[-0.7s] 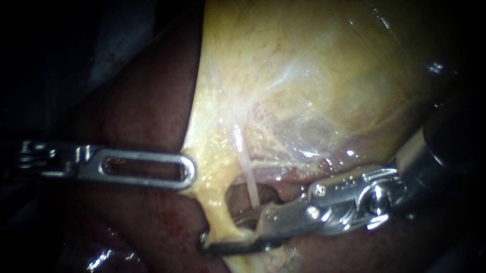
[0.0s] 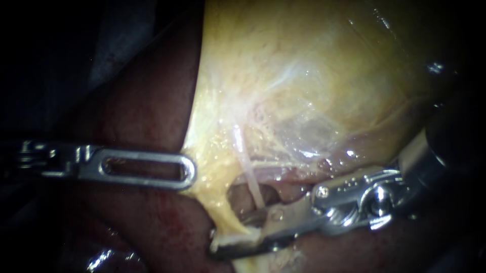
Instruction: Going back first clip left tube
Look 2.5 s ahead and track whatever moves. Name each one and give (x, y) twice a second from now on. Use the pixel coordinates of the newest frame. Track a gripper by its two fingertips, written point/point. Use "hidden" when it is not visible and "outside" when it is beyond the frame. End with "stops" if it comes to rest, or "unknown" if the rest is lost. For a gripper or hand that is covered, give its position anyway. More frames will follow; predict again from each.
white surgical clip: (235, 240) (239, 232) (237, 233) (238, 232) (244, 234) (254, 238)
yellow gallbladder with tubes: (305, 96) (305, 96) (305, 95) (307, 95) (314, 95) (324, 96)
left gripper: (195, 171)/(193, 175) (195, 171)/(193, 175) (194, 169)/(192, 173) (196, 166)/(194, 170) (213, 165)/(211, 169) (240, 165)/(237, 169)
right gripper: (211, 254)/(222, 224) (219, 254)/(232, 206) (253, 228)/(258, 179) (304, 195)/(303, 146) (329, 183)/(325, 136) (335, 184)/(332, 136)

